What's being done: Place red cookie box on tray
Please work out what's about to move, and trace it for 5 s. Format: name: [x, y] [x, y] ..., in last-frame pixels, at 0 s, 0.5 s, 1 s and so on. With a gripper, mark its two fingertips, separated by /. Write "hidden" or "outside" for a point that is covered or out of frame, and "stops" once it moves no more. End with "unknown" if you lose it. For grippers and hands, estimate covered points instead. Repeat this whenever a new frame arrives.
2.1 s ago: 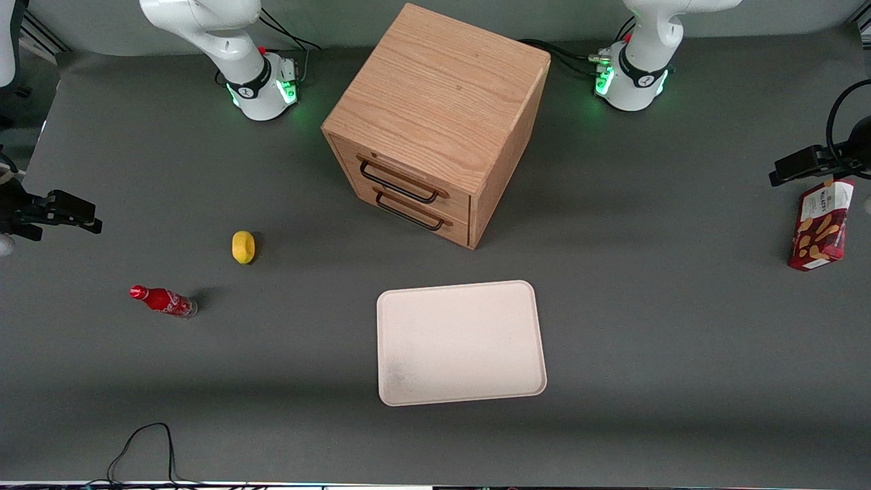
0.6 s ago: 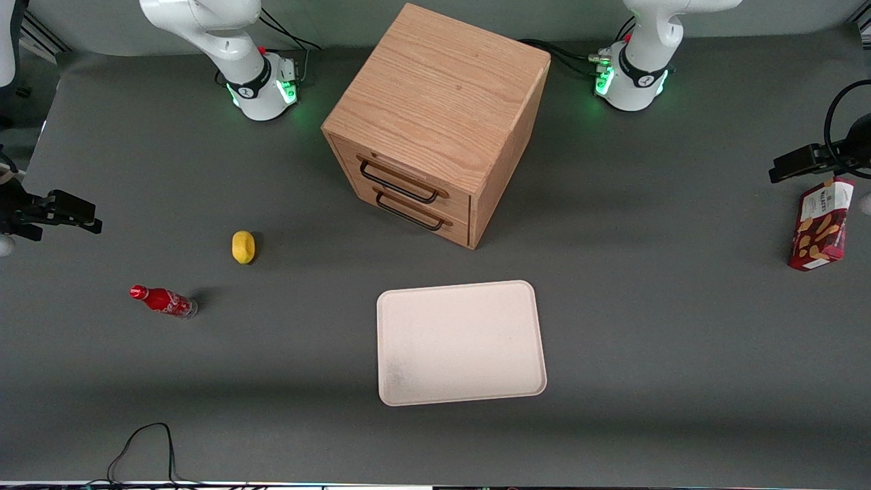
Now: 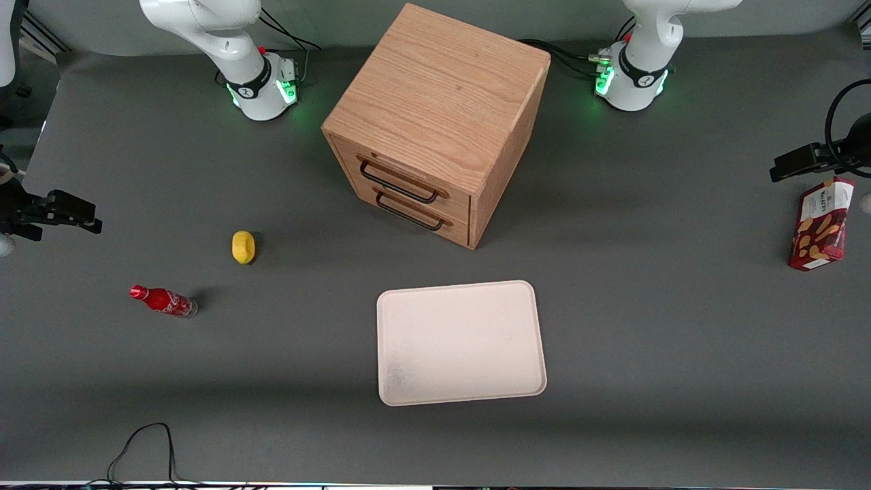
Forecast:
gripper: [772, 177]/[829, 170] [857, 158]/outside outside outside outside [829, 200]/[868, 217] [810, 211]/[846, 227] [811, 213]/[840, 226] [821, 219]/[823, 220] [839, 215]/[841, 216] outside

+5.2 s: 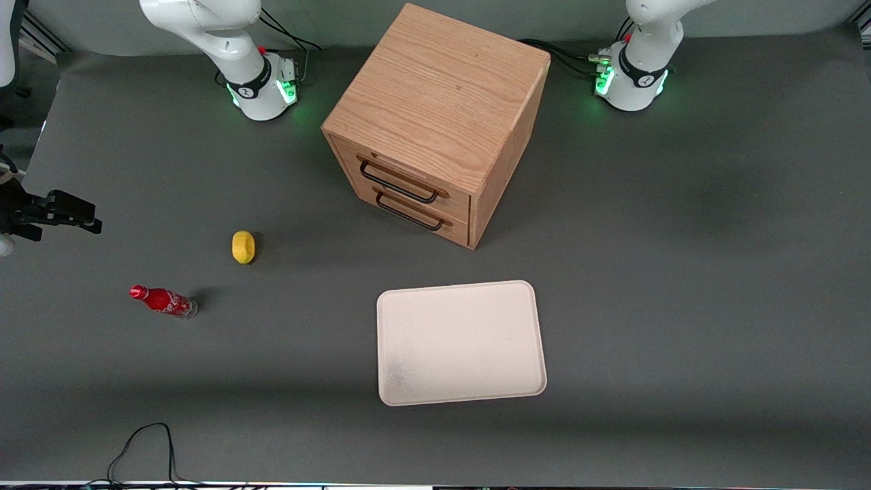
red cookie box: hidden hidden [713, 253] [614, 299] [578, 325] [541, 331] [525, 329] stops
gripper: outside outside [690, 249]/[692, 249] [607, 302]/[608, 302] [585, 322]/[586, 322] [540, 327]/[542, 327] [527, 326]/[529, 325] [521, 323]/[522, 322] [510, 326]/[534, 321] [510, 330]/[546, 322] [562, 315]/[604, 304]

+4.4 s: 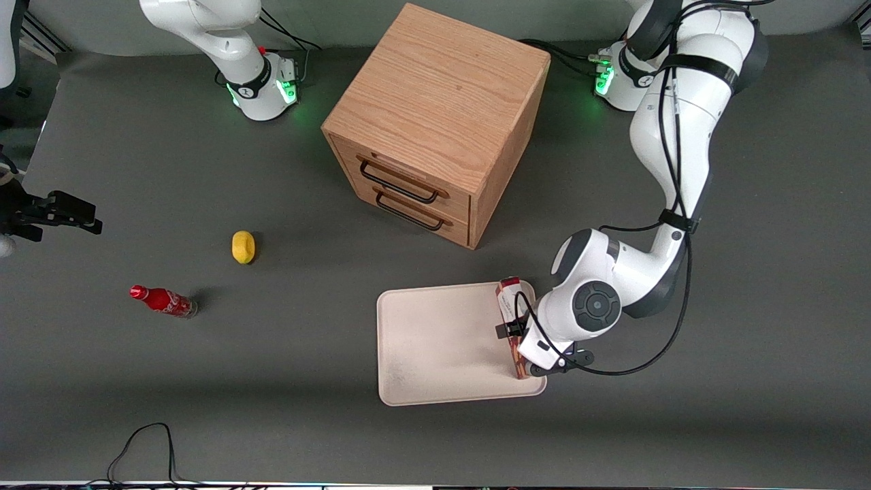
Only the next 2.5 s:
gripper: [507, 329]/[544, 321] [549, 320]/[589, 311] [645, 266]/[693, 255] [767, 218]/[820, 206] [808, 174]/[866, 160] [784, 172]/[843, 162]

